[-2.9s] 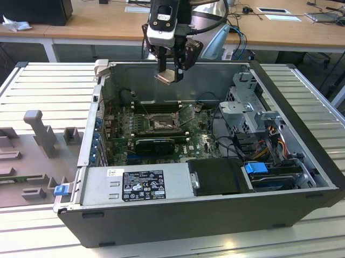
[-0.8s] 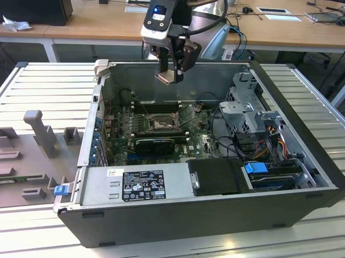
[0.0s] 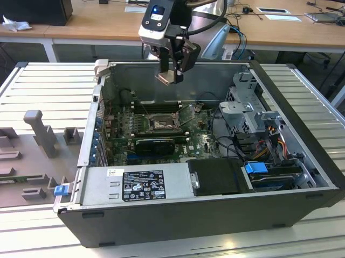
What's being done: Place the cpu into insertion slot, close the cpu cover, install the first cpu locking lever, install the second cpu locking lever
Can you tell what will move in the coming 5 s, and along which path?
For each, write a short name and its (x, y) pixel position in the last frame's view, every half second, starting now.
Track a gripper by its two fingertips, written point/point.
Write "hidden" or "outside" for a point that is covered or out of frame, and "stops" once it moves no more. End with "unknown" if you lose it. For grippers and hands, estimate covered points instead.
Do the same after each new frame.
silver CPU chip: (168, 77) (168, 78) (168, 78) (168, 78) (168, 78) (168, 79) (168, 81) (168, 83) (168, 84) stops
gripper: (177, 83)/(165, 74) (177, 83)/(166, 74) (177, 83)/(166, 74) (177, 84)/(167, 74) (177, 84)/(167, 74) (177, 85)/(168, 75) (176, 86)/(169, 76) (176, 89)/(169, 79) (176, 90)/(168, 80) stops

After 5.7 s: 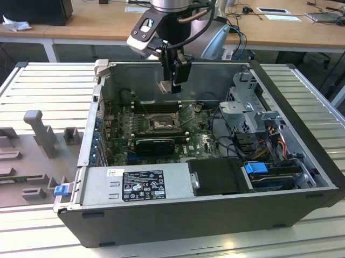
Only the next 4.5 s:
silver CPU chip: (168, 87) (168, 88) (168, 90) (168, 91) (168, 93) (168, 94) (168, 95) stops
gripper: (175, 93)/(169, 82) (175, 93)/(169, 83) (175, 94)/(169, 83) (175, 97)/(169, 86) (174, 98)/(169, 88) (174, 99)/(169, 88) (174, 100)/(169, 90) stops

